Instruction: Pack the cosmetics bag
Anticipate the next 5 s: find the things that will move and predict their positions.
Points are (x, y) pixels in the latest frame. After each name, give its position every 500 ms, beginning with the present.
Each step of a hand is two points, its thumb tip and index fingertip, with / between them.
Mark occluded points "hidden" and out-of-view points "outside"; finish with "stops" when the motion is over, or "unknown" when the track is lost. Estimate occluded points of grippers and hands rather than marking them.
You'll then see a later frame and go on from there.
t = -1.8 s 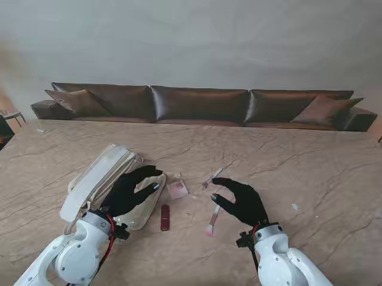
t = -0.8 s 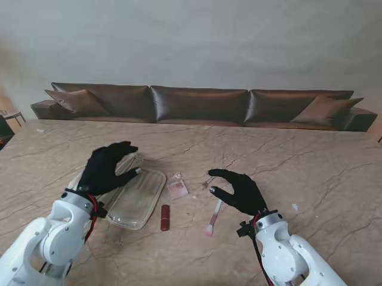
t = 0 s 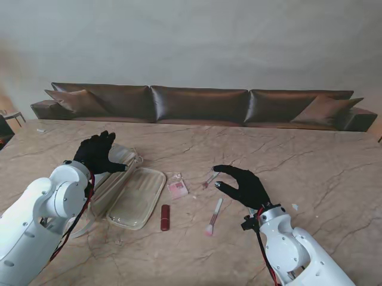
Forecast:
left robot hand: (127, 168)/(113, 134) (120, 175)/(110, 144) (113, 173)/(102, 142) (107, 172)/(101, 144) (104, 171)/(100, 146) (107, 170)/(104, 146) stops
right robot hand: (216, 184)/(214, 169) (216, 185)/(214, 170) (213, 185)/(210, 170) (206, 181)/(203, 170) (196, 181)/(192, 168) (187, 187)/(180, 172) (183, 193)/(174, 177) (181, 196)/(171, 180) (180, 196)/(170, 179) (180, 197)/(170, 180) (181, 193)/(172, 183)

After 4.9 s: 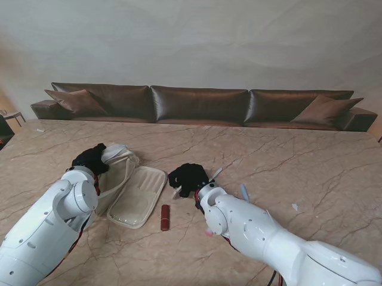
cream cosmetics bag: (115, 188) (115, 188) (119, 188) (123, 188) (127, 188) stops
pink makeup palette: (177, 189) (175, 182) (162, 174) (146, 167) (131, 161) (131, 181) (130, 182) stops
left robot hand: (108, 169)/(104, 145) (108, 169)/(104, 145) (112, 168)/(108, 145) (117, 166)/(114, 144) (122, 165)/(119, 143) stops
right robot hand: (181, 194)/(172, 184) (180, 187)/(172, 177) (167, 180)/(160, 169) (151, 172)/(143, 162) (136, 165)/(128, 155) (137, 170)/(125, 158) (148, 184)/(137, 172) (167, 206)/(158, 196) (171, 213)/(160, 205) (175, 221)/(163, 214) (177, 222)/(163, 218)

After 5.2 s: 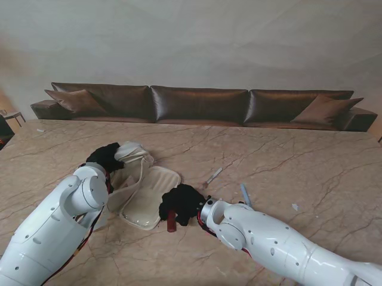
cream cosmetics bag: (129, 187) (129, 187) (129, 187) (130, 188) (130, 188) (130, 188) (131, 188) (134, 189) (139, 190) stops
pink makeup palette: (128, 183) (128, 183) (129, 183) (129, 183) (129, 184) (129, 184) (130, 184) (133, 185) (138, 187) (140, 188) (141, 188)
dark red lipstick: (172, 219) (172, 219) (174, 219) (176, 219) (177, 219) (178, 220) (177, 217) (173, 198) (162, 176) (149, 175) (141, 176)
left robot hand: (124, 165)/(118, 144) (124, 165)/(118, 144) (124, 165)/(118, 145) (124, 165)/(118, 145) (124, 166)/(118, 145) (125, 166)/(118, 145) (125, 166)/(119, 145) (128, 167)/(122, 146) (133, 168)/(126, 147) (134, 170)/(127, 149) (135, 170)/(127, 150)
right robot hand: (177, 220)/(163, 218) (177, 222)/(164, 222) (179, 219)/(166, 220) (181, 217)/(168, 218) (183, 216)/(170, 217) (183, 219)/(170, 219) (182, 217)/(170, 216) (178, 199)/(167, 195) (167, 179)/(156, 172) (155, 177)/(144, 170) (149, 177)/(138, 168)

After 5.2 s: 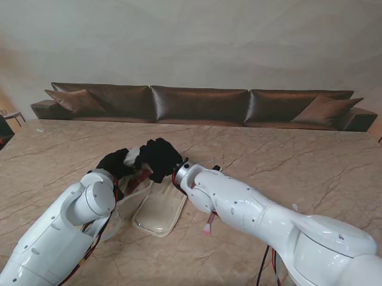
dark red lipstick: (140, 179) (141, 178) (145, 178) (145, 178) (145, 178) (145, 179) (145, 179) (145, 180) (145, 179) (146, 181) (147, 182)
left robot hand: (135, 170)/(127, 150) (136, 169)/(128, 148) (139, 169)/(129, 149) (140, 169)/(130, 149) (140, 169)/(131, 149) (141, 169)/(131, 150) (141, 170)/(131, 150) (143, 165)/(134, 148) (149, 158)/(143, 141) (153, 159)/(150, 146) (157, 159)/(158, 150)
right robot hand: (150, 177)/(137, 167) (165, 164)/(160, 159) (179, 172)/(172, 171) (174, 169)/(168, 164) (169, 165)/(164, 160) (167, 164)/(163, 160) (166, 163)/(162, 160) (166, 169)/(163, 165) stops

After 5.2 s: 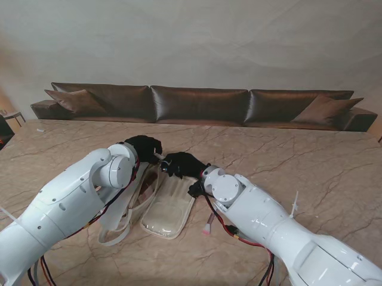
left robot hand: (159, 160)/(161, 152) (161, 160)/(160, 152) (163, 161)/(159, 152) (162, 162)/(157, 153) (159, 162)/(154, 153) (156, 160)/(151, 152) (155, 160)/(150, 151) (154, 159)/(148, 151) (153, 159)/(148, 151) (153, 159)/(149, 150) (151, 160)/(144, 148)
right robot hand: (165, 170)/(161, 166) (164, 178)/(160, 174) (162, 188)/(158, 183) (158, 195)/(154, 190) (155, 201)/(151, 196) (151, 212)/(146, 208) (147, 226)/(142, 222) (151, 225)/(144, 218) (156, 221)/(146, 204) (159, 216)/(148, 192) (161, 211)/(151, 189)

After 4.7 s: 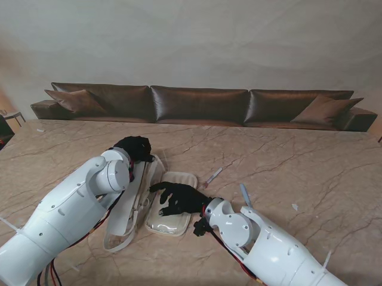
cream cosmetics bag: (149, 199) (149, 199) (149, 198) (150, 198) (150, 198) (150, 197) (152, 194) (153, 189) (154, 186) stops
left robot hand: (153, 159)/(150, 150) (149, 161)/(139, 147) (146, 165)/(129, 148) (147, 179)/(128, 165) (146, 190)/(127, 173) (142, 192)/(129, 172) (135, 187)/(130, 167) (138, 178)/(133, 159) (140, 173)/(134, 155) (141, 172)/(136, 154) (143, 172)/(137, 153)
right robot hand: (161, 213)/(150, 189) (161, 210)/(151, 188) (160, 207)/(152, 186) (159, 205)/(152, 185) (158, 204)/(151, 184) (161, 202)/(154, 182) (168, 199)/(159, 180) (202, 188)/(196, 181) (220, 181)/(212, 172) (222, 180)/(213, 172) (217, 182)/(207, 174)

